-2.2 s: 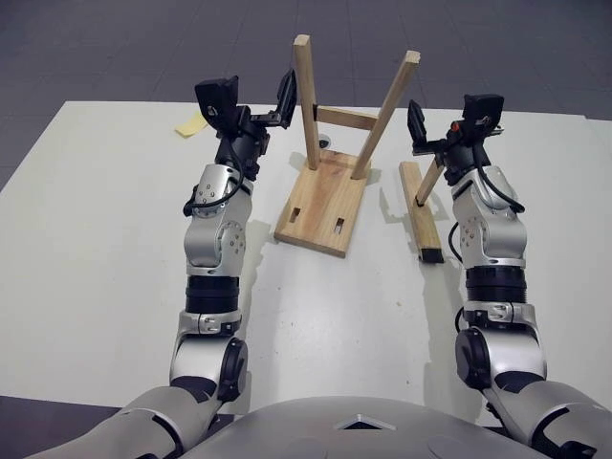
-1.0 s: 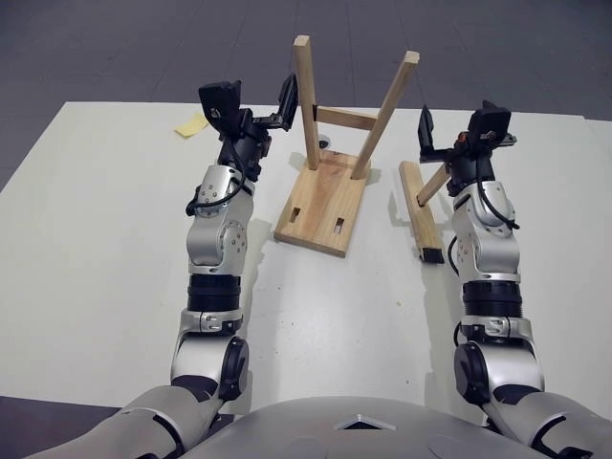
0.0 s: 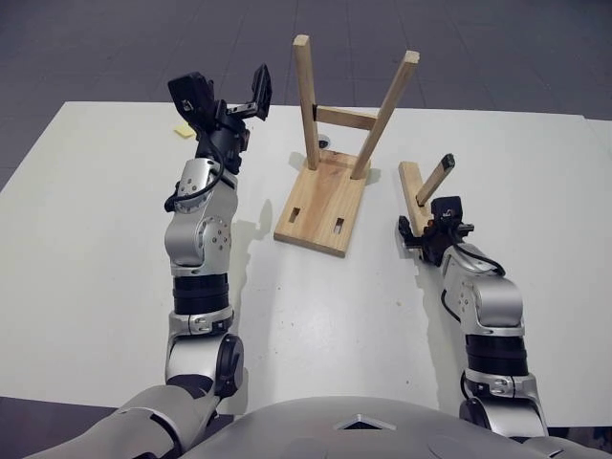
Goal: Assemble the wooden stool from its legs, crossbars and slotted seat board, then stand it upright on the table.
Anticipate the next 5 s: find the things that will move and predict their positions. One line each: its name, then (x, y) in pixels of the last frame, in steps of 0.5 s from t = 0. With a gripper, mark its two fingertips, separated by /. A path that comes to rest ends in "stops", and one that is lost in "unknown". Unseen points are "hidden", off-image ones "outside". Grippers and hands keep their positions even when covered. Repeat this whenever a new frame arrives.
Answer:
wooden leg with crossbar: (424, 203) (420, 201) (488, 114) (478, 31) (419, 26) (385, 44) (351, 63) (339, 75) (334, 77) (324, 79) (275, 142)
left gripper: (209, 79)/(264, 64) (203, 111)/(257, 102) (201, 102)/(235, 86) (241, 37)/(268, 26) (274, 3)/(304, 0) (285, 4)/(314, 0) (296, 5)/(324, 0) (296, 7)/(318, 1) (295, 17)/(310, 3) (277, 10)/(294, 0) (234, 99)/(249, 91)
right gripper: (402, 216)/(453, 212) (407, 218)/(438, 215) (461, 142)/(493, 145) (447, 48)/(491, 45) (397, 41)/(443, 29) (367, 77)/(409, 60) (338, 112)/(375, 92) (334, 129)/(367, 105) (334, 132)/(365, 108) (327, 170)/(384, 142) (325, 239)/(359, 200)

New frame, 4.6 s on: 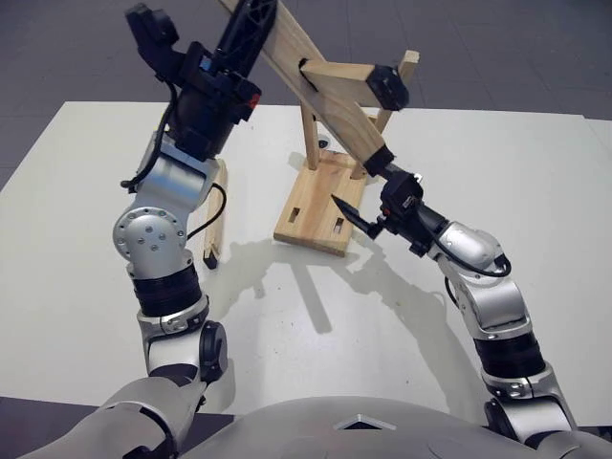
wooden leg with crossbar: (315, 66) (265, 161) (269, 156) (262, 157) (255, 159) (249, 161) (262, 160) (271, 165) (276, 175) (283, 167) (284, 166)
left gripper: (251, 1)/(268, 0) (229, 123)/(244, 114) (234, 117)/(249, 108) (226, 121)/(240, 112) (218, 125)/(230, 116) (212, 128)/(224, 120) (229, 124)/(244, 117) (241, 132)/(259, 125) (251, 147)/(270, 142) (259, 139)/(278, 133) (256, 125)/(284, 118)
right gripper: (332, 195)/(378, 164) (323, 250)/(355, 208) (321, 241)/(357, 206) (331, 229)/(370, 202) (339, 219)/(382, 198) (341, 216)/(386, 195) (343, 213)/(389, 194) (343, 211)/(390, 192) (342, 211)/(389, 191) (344, 204)/(388, 184) (346, 199)/(390, 179)

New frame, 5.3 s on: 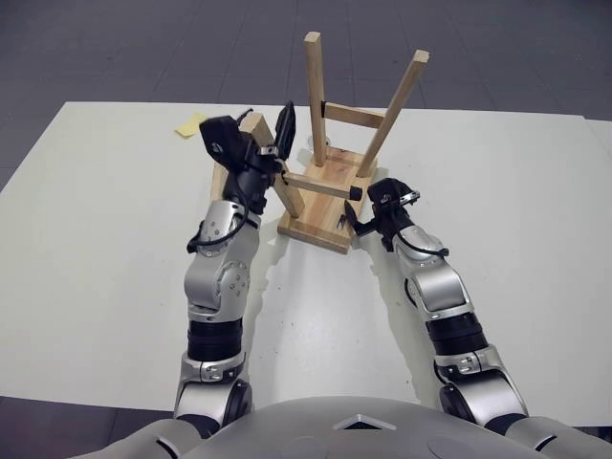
slotted wooden leg: (215, 213) (215, 213) (215, 213) (214, 210) (206, 187) (201, 150) (200, 91) (199, 31) (215, 8) (231, 8) (244, 10)
left gripper: (250, 110)/(291, 101) (134, 132)/(191, 121) (185, 206)/(228, 203) (202, 206)/(220, 204) (192, 189)/(210, 188) (187, 153)/(206, 156) (188, 89)/(209, 100) (189, 26)/(213, 45) (204, 2)/(228, 29) (216, 5)/(240, 33) (226, 12)/(250, 38)
right gripper: (346, 201)/(390, 180) (362, 200)/(409, 182) (364, 194)/(414, 178) (380, 157)/(439, 146) (393, 139)/(456, 133) (385, 110)/(448, 107) (342, 64)/(403, 63) (299, 18)/(358, 18) (281, 0)/(338, 0) (289, 0)/(342, 0) (292, 0)/(339, 0)

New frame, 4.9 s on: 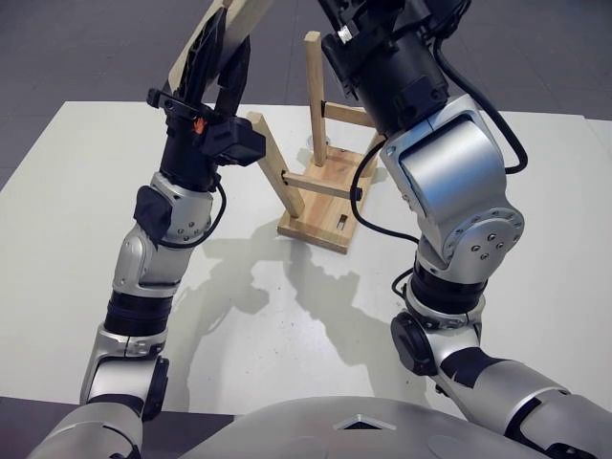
slotted wooden leg: (241, 9) (254, 14) (271, 23) (266, 88) (261, 154) (256, 219) (253, 221) (251, 222) (251, 222) (236, 207) (233, 124)
left gripper: (224, 8)/(249, 34) (234, 28)/(256, 54) (251, 42)/(270, 68) (226, 28)/(244, 45) (200, 14)/(218, 23) (174, 0)/(192, 0) (185, 103)/(213, 122) (206, 194)/(238, 228) (213, 226)/(236, 251) (201, 224)/(220, 240) (202, 134)/(233, 144)
right gripper: (292, 0)/(339, 0) (295, 0)/(335, 0) (313, 0)/(349, 0) outside outside outside outside (482, 47)/(583, 31) (466, 60)/(557, 50) (462, 61)/(550, 53) outside

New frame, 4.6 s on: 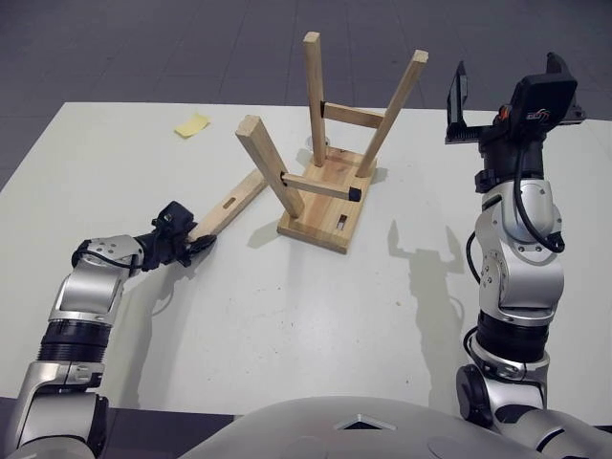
slotted wooden leg: (232, 204) (233, 104) (234, 5) (261, 5) (291, 5) (327, 5) (335, 5) (344, 5) (411, 5) (487, 75) (450, 159)
left gripper: (198, 223)/(216, 237) (203, 111)/(237, 121) (208, 0)/(257, 5) (236, 0)/(280, 15) (262, 0)/(296, 35) (291, 8)/(322, 49) (298, 9)/(327, 51) (297, 7)/(330, 53) (250, 1)/(301, 41) (108, 34)/(157, 12) (87, 77)/(130, 43)
right gripper: (462, 61)/(550, 54) outside outside outside outside outside outside outside outside (522, 62)/(531, 82) (485, 109)/(493, 126)

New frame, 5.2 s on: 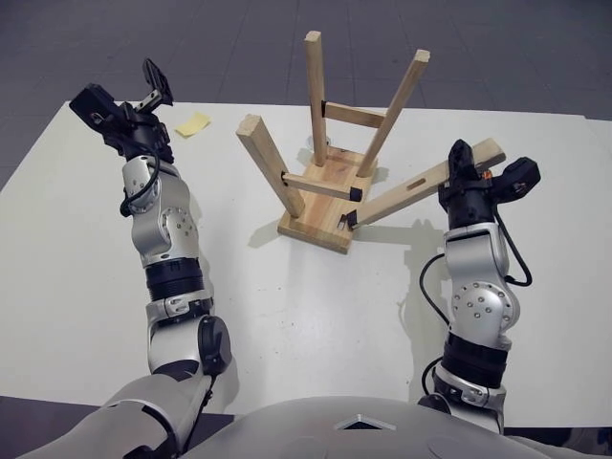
wooden stool seat with two attached legs: (342, 160) (345, 159) (348, 158) (351, 157) (355, 157) (358, 157) (355, 158) (352, 158) stops
wooden leg with crossbar: (281, 169) (290, 171) (299, 173) (308, 175) (325, 180) (339, 184) (341, 187) (342, 188) (341, 186) stops
slotted wooden leg: (427, 183) (428, 178) (429, 172) (430, 167) (437, 169) (441, 171) (434, 175) (428, 175) (428, 173) stops
left gripper: (103, 90)/(147, 58) (136, 103)/(182, 81) (169, 116)/(217, 103) (202, 129)/(251, 125) (216, 141)/(265, 139) (227, 151)/(276, 149) (226, 150)/(276, 148) (224, 141)/(275, 139) (225, 127)/(279, 126) (227, 116)/(281, 115) (221, 124)/(272, 121)
right gripper: (460, 140)/(468, 155) (457, 132)/(467, 146) (455, 124)/(466, 138) (452, 117)/(465, 129) (456, 120)/(470, 128) (457, 122)/(471, 127) (443, 129)/(459, 131) (432, 131)/(449, 131) (420, 139)/(455, 141) (414, 140)/(471, 148) (435, 83)/(493, 94)

